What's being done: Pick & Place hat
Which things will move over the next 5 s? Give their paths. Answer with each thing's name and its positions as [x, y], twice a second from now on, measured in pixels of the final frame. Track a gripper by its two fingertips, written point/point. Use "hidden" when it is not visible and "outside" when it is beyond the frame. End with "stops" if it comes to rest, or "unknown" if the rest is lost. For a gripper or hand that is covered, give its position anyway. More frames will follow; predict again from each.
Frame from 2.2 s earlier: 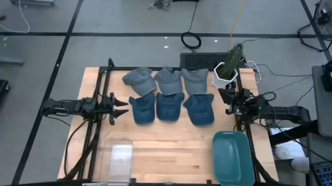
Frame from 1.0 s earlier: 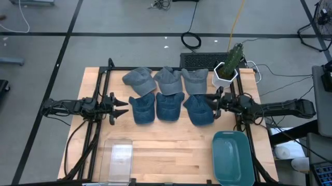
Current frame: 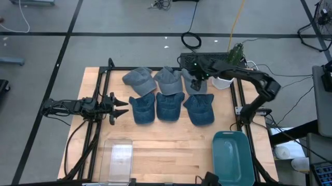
gray baseball cap: [196, 81] [196, 81] [196, 81] [196, 81] [196, 81] [196, 81] [196, 82] [193, 83] [188, 85] [175, 102] [173, 115]
robot's right gripper: [192, 82]/[195, 75] [191, 84]/[195, 78] [193, 83]/[195, 78] [194, 80]/[195, 79] [193, 83]/[196, 78] [195, 82]/[196, 79] [197, 83]/[197, 83] [196, 78]/[196, 77] [192, 83]/[192, 83] [183, 101]/[183, 101] [178, 111]/[178, 111]

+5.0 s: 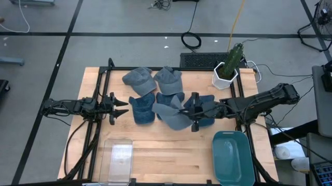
gray baseball cap: [173, 115] [171, 115] [169, 116] [167, 105] [164, 94] [163, 90] [163, 90] [163, 90] [161, 92] [160, 103] [159, 114]
robot's left gripper: [129, 104]/[129, 111] [128, 102]/[128, 108] [132, 102]/[132, 109] [138, 100]/[137, 106] [157, 102]/[158, 107] [162, 98]/[164, 103] [162, 96]/[164, 101] [163, 95]/[164, 98] [164, 98]/[164, 99] [158, 112]/[158, 112] [151, 134]/[151, 134]
robot's right gripper: [178, 111]/[178, 111] [177, 112]/[177, 112] [175, 112]/[175, 112] [175, 94]/[175, 94] [172, 91]/[172, 91] [177, 89]/[177, 89] [175, 90]/[175, 90] [175, 89]/[175, 89] [174, 91]/[174, 91] [175, 97]/[177, 94] [175, 99]/[179, 94]

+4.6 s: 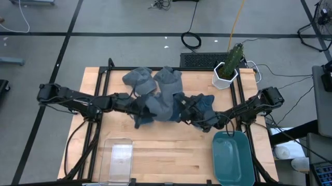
gray baseball cap: [160, 106] [158, 115] [157, 125] [156, 131] [155, 132] [156, 132] [158, 132] [168, 144] [168, 147] [166, 148] [165, 148]
robot's left gripper: [157, 116]/[157, 116] [150, 135]/[150, 135] [150, 136]/[150, 136] [147, 140]/[147, 140] [147, 140]/[147, 140] [148, 139]/[148, 139] [150, 136]/[149, 136] [149, 120]/[146, 129] [154, 131]/[147, 141] [162, 129]/[156, 137] [164, 137]/[157, 143]
robot's right gripper: [176, 97]/[179, 94] [173, 105]/[175, 99] [175, 121]/[173, 116] [180, 129]/[177, 122] [170, 128]/[168, 122] [168, 132]/[165, 124] [171, 133]/[170, 133] [175, 142]/[175, 142] [175, 145]/[175, 145] stops

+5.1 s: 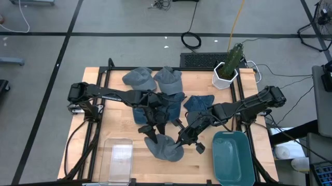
gray baseball cap: [164, 148] [163, 148] [163, 146] [164, 145] [163, 145] [158, 144] [147, 140] [137, 128] [128, 133] [123, 143] [119, 153]
robot's left gripper: [164, 139]/[156, 144] [158, 147]/[149, 153] [167, 134]/[161, 142] [165, 137]/[160, 144] [167, 141]/[164, 145] [151, 145]/[151, 145] [146, 138]/[146, 138] [129, 133]/[129, 133] [118, 142]/[118, 142] [114, 145]/[114, 145] [113, 158]/[113, 158]
robot's right gripper: [175, 147]/[175, 147] [174, 143]/[174, 143] [174, 144]/[174, 144] [173, 144]/[173, 144] [173, 144]/[173, 144] [174, 143]/[173, 142] [169, 136]/[166, 125] [176, 125]/[175, 112] [180, 117]/[181, 105] [183, 113]/[185, 102] [183, 114]/[185, 103]

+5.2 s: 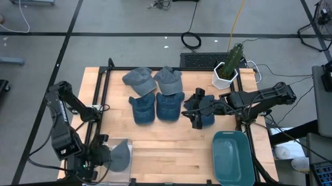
gray baseball cap: [117, 157] [118, 160] [118, 169] [119, 166] [118, 164] [117, 161] [118, 159] [118, 159] [118, 159] stops
robot's left gripper: [113, 161]/[113, 161] [112, 170]/[112, 170] [114, 179]/[114, 179] [121, 171]/[121, 172] [117, 155]/[116, 164] [116, 142]/[116, 149] [107, 168]/[107, 168] [109, 159]/[109, 159] [109, 158]/[109, 159] [109, 152]/[109, 152] [110, 165]/[110, 165]

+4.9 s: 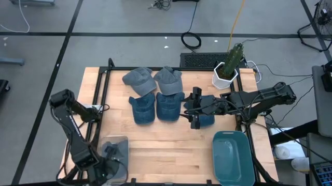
robot's left gripper: [111, 169]/[111, 169] [108, 164]/[108, 164] [111, 164]/[111, 164] [119, 137]/[119, 138] [115, 103]/[115, 105] [119, 85]/[123, 96] [124, 89]/[129, 101] [126, 91]/[131, 104] stops
robot's right gripper: [179, 113]/[180, 101] [179, 113]/[180, 101] [179, 113]/[180, 101] [178, 114]/[179, 102] [177, 93]/[181, 83] [176, 73]/[181, 67] [170, 77]/[175, 71] [171, 79]/[175, 74] [171, 80]/[176, 74] [169, 81]/[174, 76] [171, 80]/[173, 77]

